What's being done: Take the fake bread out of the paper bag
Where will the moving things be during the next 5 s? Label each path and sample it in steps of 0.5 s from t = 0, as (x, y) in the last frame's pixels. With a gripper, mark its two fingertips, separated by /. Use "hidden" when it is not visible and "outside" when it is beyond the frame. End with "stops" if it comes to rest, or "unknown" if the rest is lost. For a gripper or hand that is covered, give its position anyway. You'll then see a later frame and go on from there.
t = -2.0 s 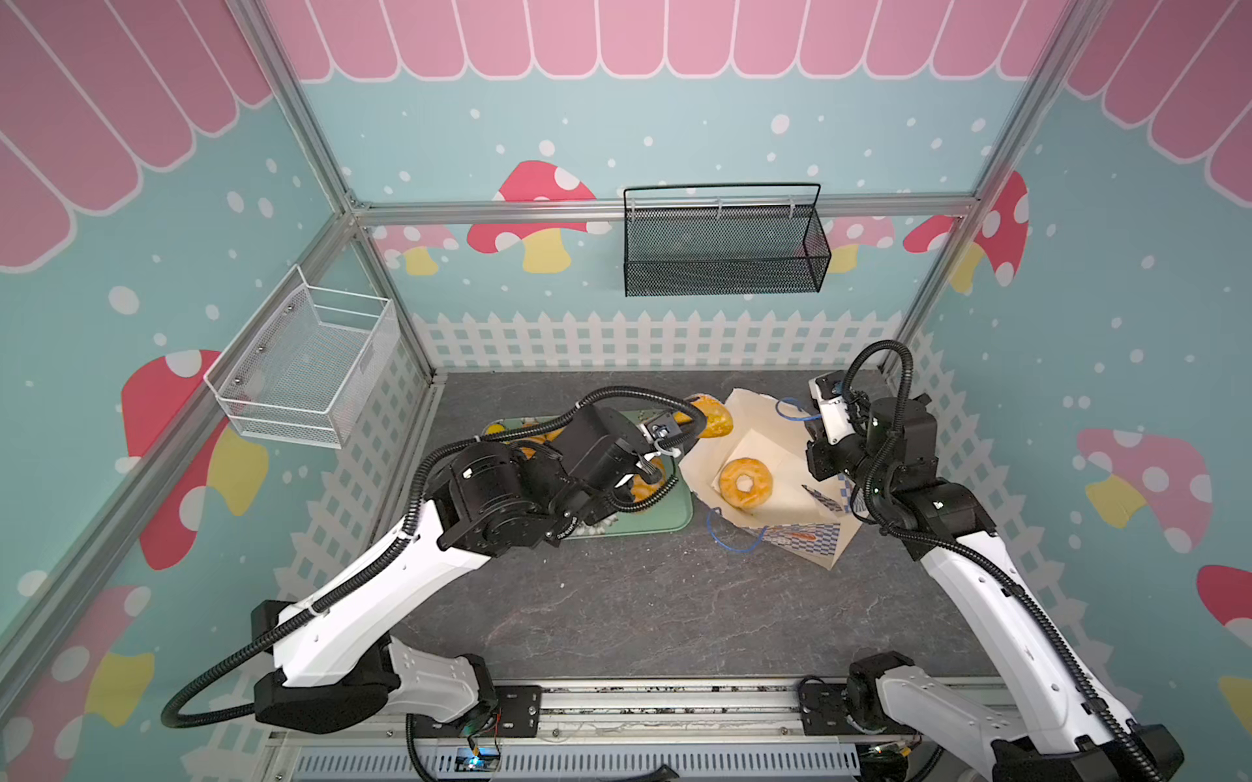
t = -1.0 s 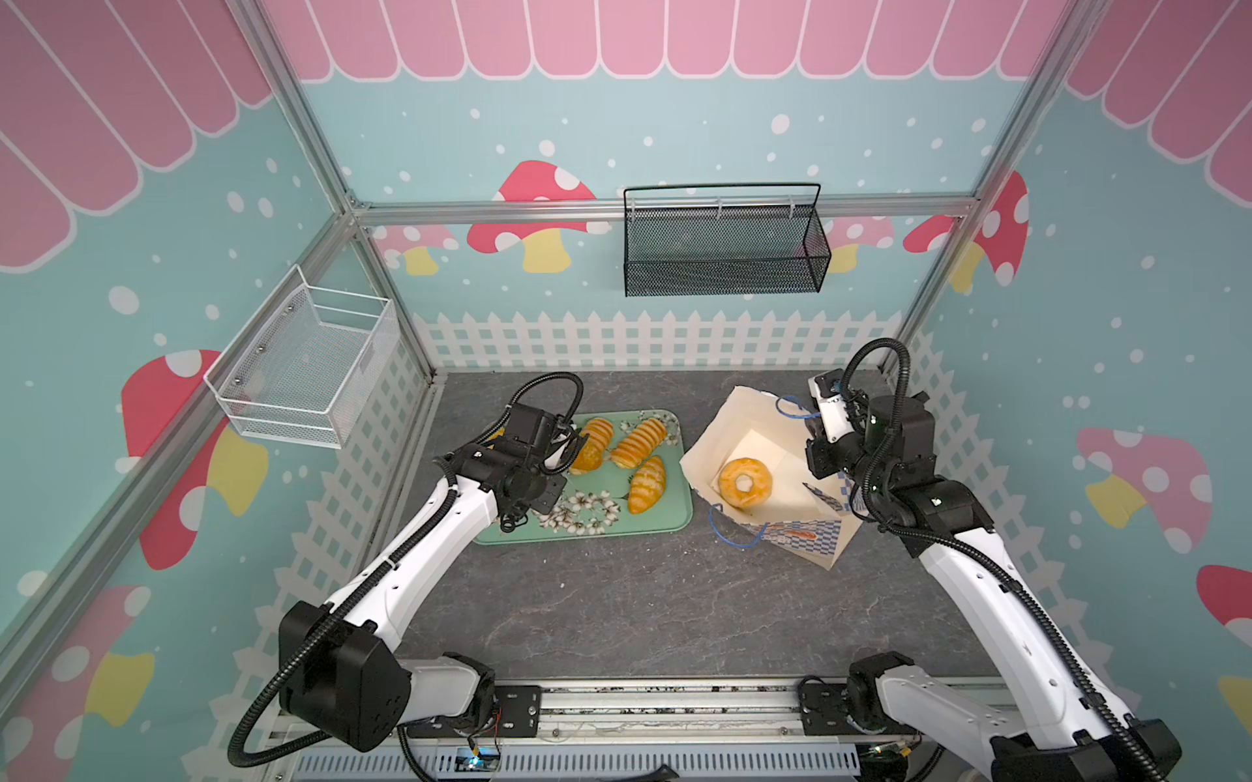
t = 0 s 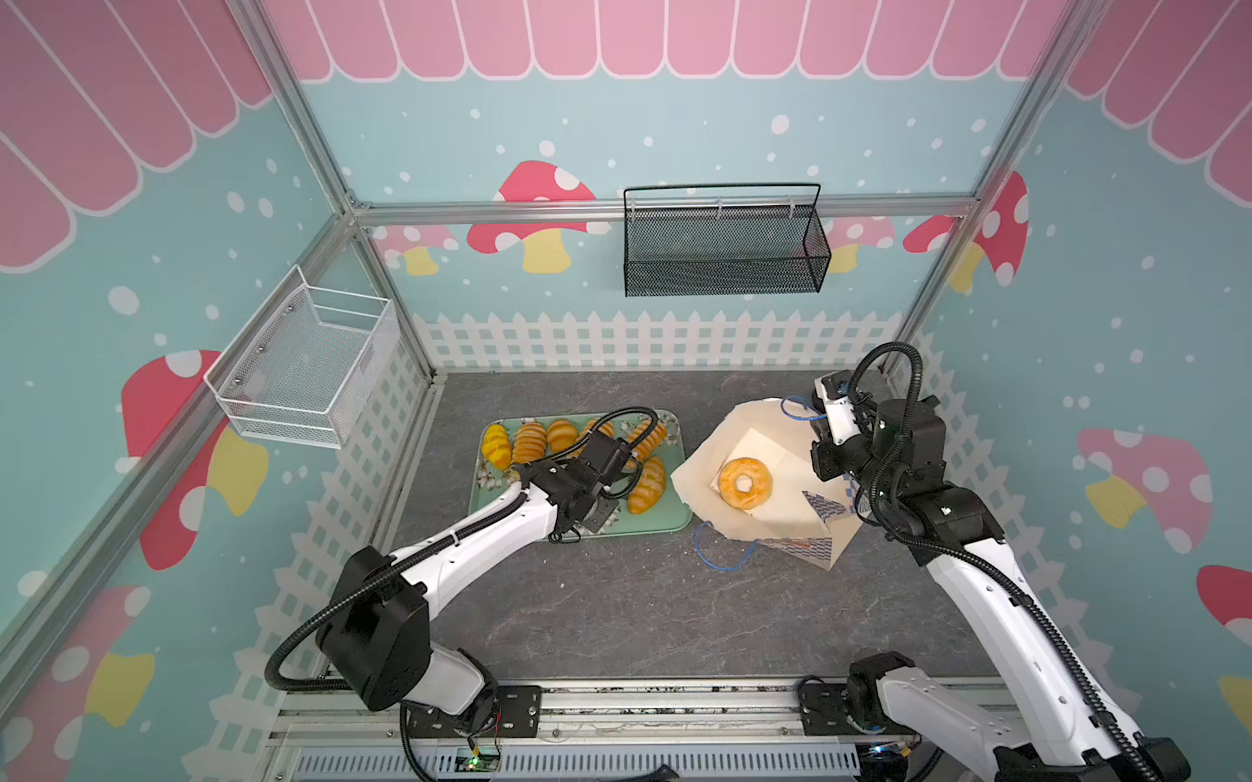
robot's left gripper: (584, 494)/(592, 500) (600, 510)/(608, 517) (601, 515)/(611, 523) (598, 493)/(614, 504) (563, 508)/(587, 508) (581, 523)/(603, 513) (588, 519)/(611, 506) (599, 520)/(619, 506) (599, 519)/(612, 510) (584, 516)/(596, 509) (581, 514)/(593, 512)

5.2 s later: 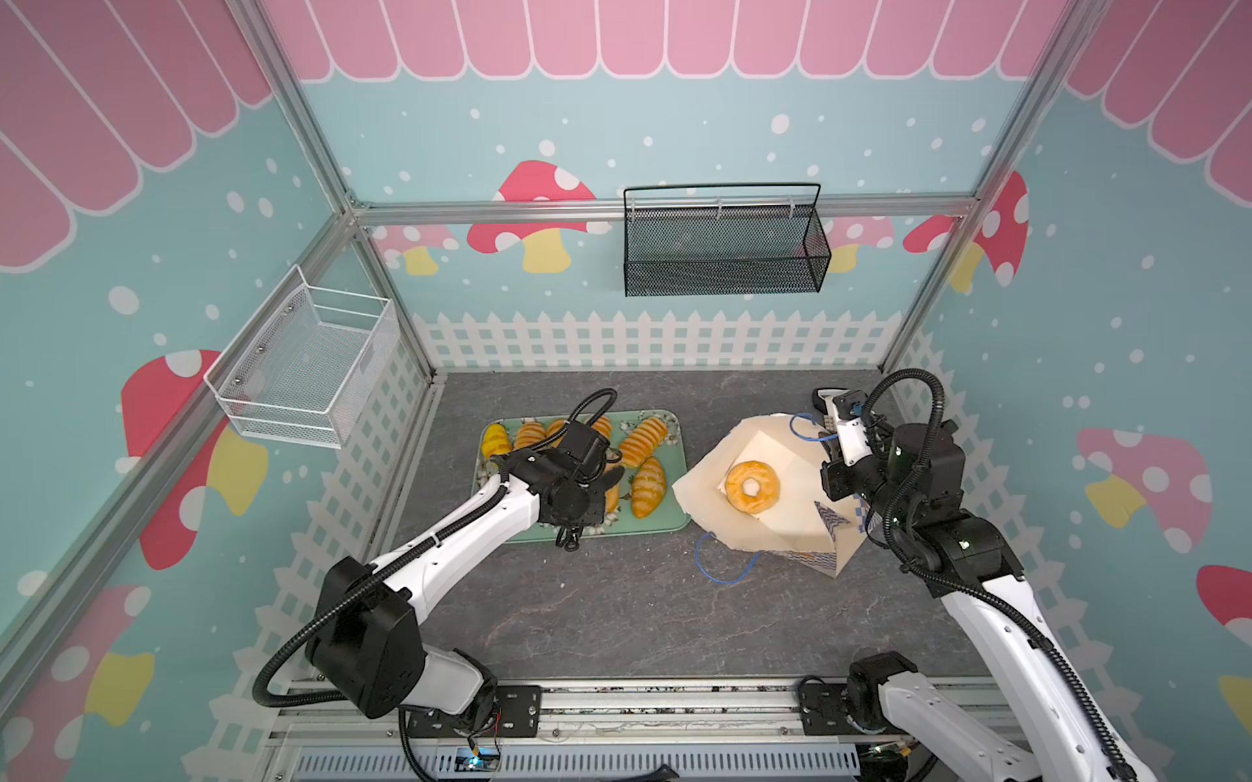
paper bag: (771, 493) (772, 492) (773, 492) (775, 499) (777, 505) (781, 512) (790, 518) (791, 518) (791, 516) (787, 507) (789, 503)
black tongs: (593, 502) (599, 502) (606, 497) (612, 470) (617, 442) (647, 441) (764, 527) (831, 549) hidden hidden hidden
robot's left gripper: (580, 512)/(592, 512) (576, 511)/(593, 516) (572, 508)/(596, 514) (576, 501)/(602, 505) (577, 482)/(600, 487) (624, 450)/(644, 470) (710, 525)/(713, 554) (745, 511)/(746, 537) (718, 483)/(726, 506) (722, 488)/(731, 511) (720, 498)/(729, 520)

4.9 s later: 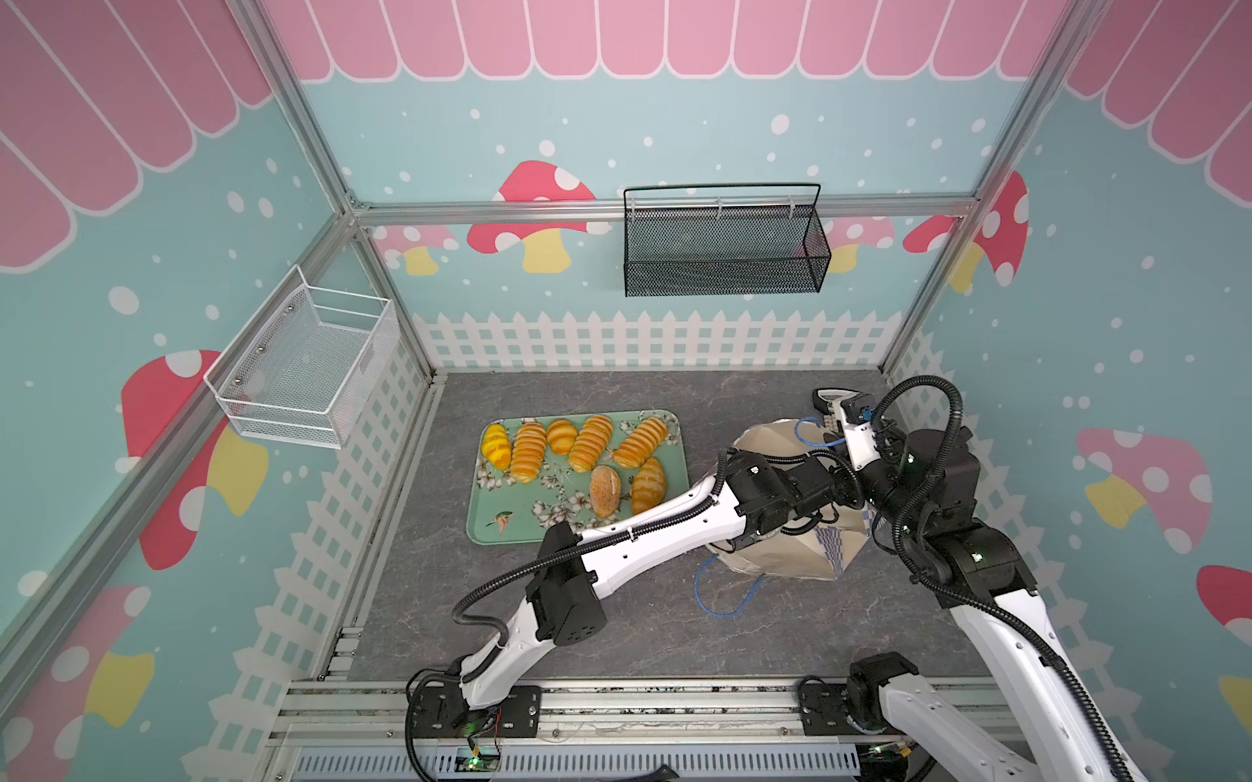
ring-shaped bread: hidden (755, 469) (757, 472) (766, 464) (761, 461) (755, 469) (757, 469) (763, 473) (794, 442) (786, 446) (795, 437)
black tongs: hidden (767, 516) (767, 516) (768, 515) (765, 513) (758, 516) (757, 516) (763, 514) (771, 475) (757, 479) (758, 469)
robot's left gripper: (723, 495)/(733, 518) (717, 505)/(729, 527) (717, 505)/(730, 527) (723, 512)/(735, 533) (727, 509)/(741, 530) (725, 505)/(736, 529) (724, 509)/(730, 522) (722, 509)/(727, 521) (729, 489)/(737, 502) (721, 494)/(729, 507) (740, 474)/(751, 484)

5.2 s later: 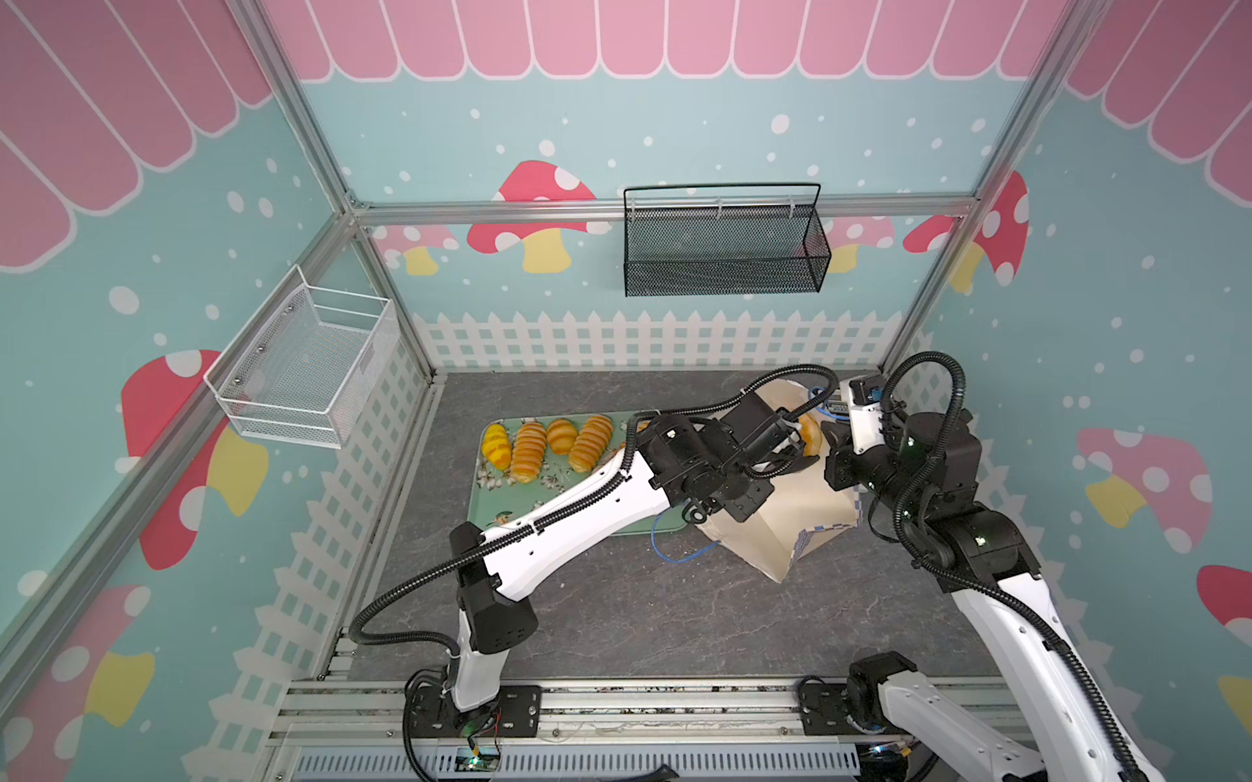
paper bag: (782, 485) (786, 465) (759, 442) (751, 411) (759, 401) stops
ring-shaped bread: (798, 434) (765, 422) (685, 354) (593, 352) (577, 438) (570, 451) (563, 465) (556, 478) (545, 489) (531, 493) (536, 493)
black tongs: (759, 465) (728, 465) (648, 416) (577, 414) (567, 489) (562, 500) (557, 512) (551, 526) (542, 543) stops
robot's left gripper: (743, 480)/(753, 490) (696, 477)/(707, 488) (628, 437)/(640, 446) (562, 439)/(575, 443) (564, 500)/(574, 498) (568, 516)/(574, 511) (561, 518)/(566, 513) (554, 537)/(559, 531) (544, 560)/(553, 548) (541, 566)/(551, 553) (546, 557)/(554, 543)
robot's right gripper: (824, 424)/(826, 423) (825, 416)/(827, 415) (799, 388)/(800, 388) (801, 369)/(803, 369) (811, 359)/(819, 359) (810, 353)/(832, 352) (822, 349)/(846, 348) (821, 372)/(844, 370) (818, 382)/(841, 379) stops

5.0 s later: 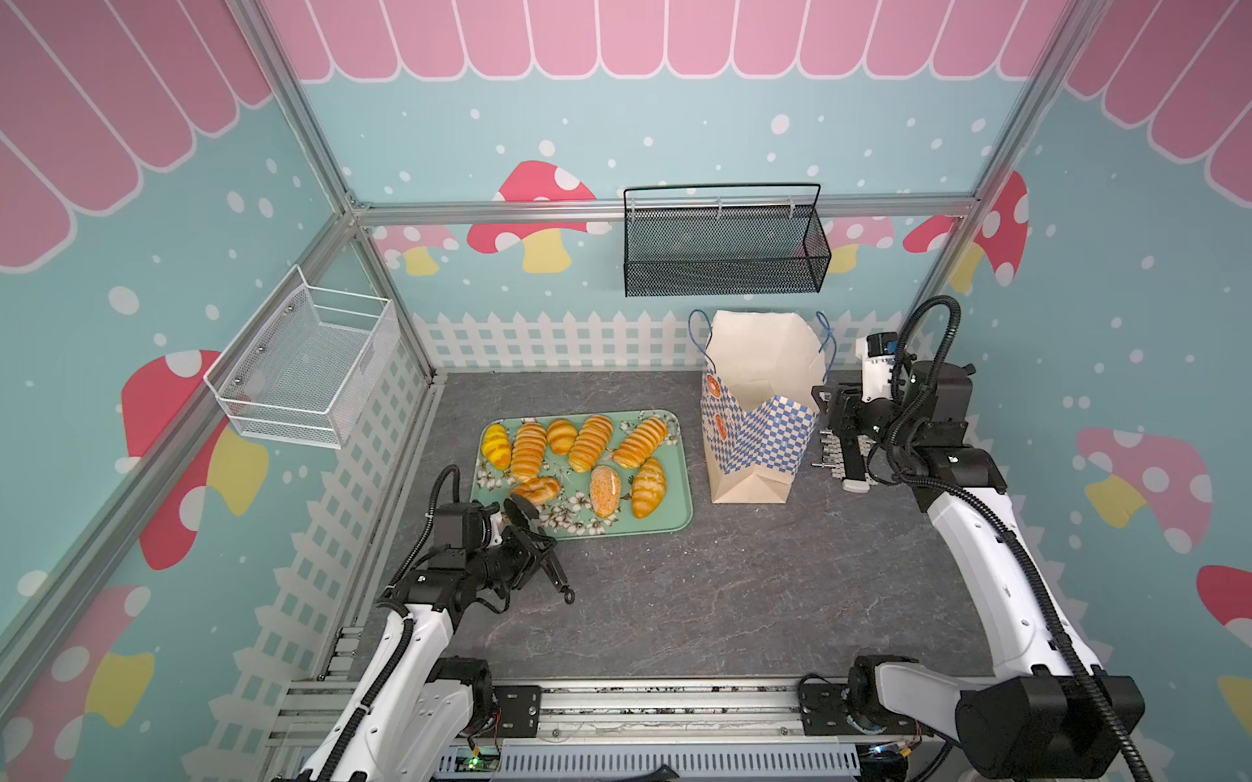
black tongs: (540, 545) (538, 551) (536, 545) (519, 500) (485, 481) (453, 489) (447, 493) (448, 493) (448, 493) (444, 493) (433, 495)
robot's left gripper: (546, 557)/(554, 543) (544, 561)/(553, 547) (540, 555)/(549, 544) (516, 498)/(527, 495) (472, 477)/(481, 479) (435, 491)/(445, 492) (442, 495)/(459, 497) (437, 493)/(463, 497) (429, 492)/(466, 497) (432, 480)/(473, 487) (445, 463)/(492, 468)
robot's right gripper: (815, 389)/(838, 387) (816, 392)/(839, 389) (815, 404)/(838, 401) (789, 441)/(810, 436) (783, 469)/(802, 464) (784, 470)/(803, 465) (787, 468)/(807, 463) (790, 466)/(811, 461) (796, 467)/(817, 461) (799, 466)/(821, 460) (812, 465)/(857, 461)

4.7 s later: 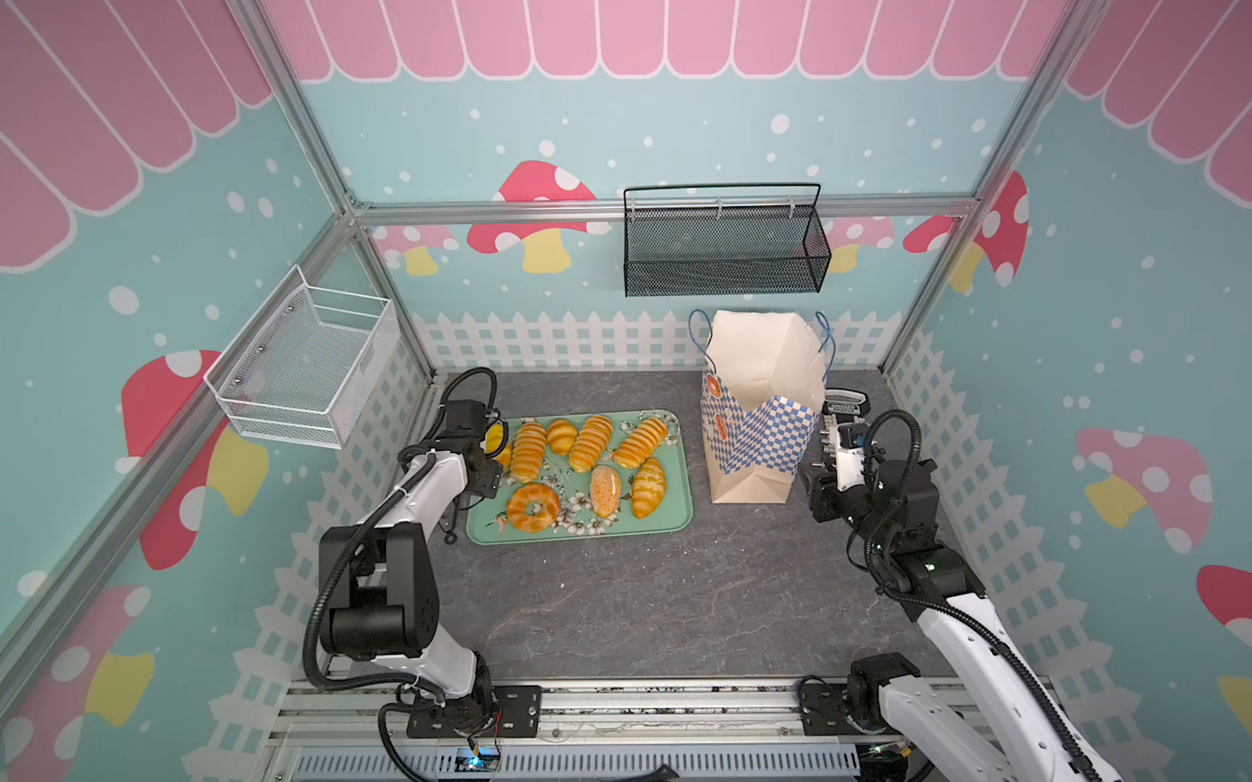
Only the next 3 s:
robot's left gripper: (442, 472)/(484, 482) (444, 463)/(497, 461) (451, 480)/(501, 469) (465, 477)/(512, 467) (473, 466)/(520, 458) stops
robot's right gripper: (800, 465)/(824, 459) (820, 474)/(877, 474) (829, 499)/(886, 504) (840, 488)/(895, 497) (821, 470)/(874, 473) stops

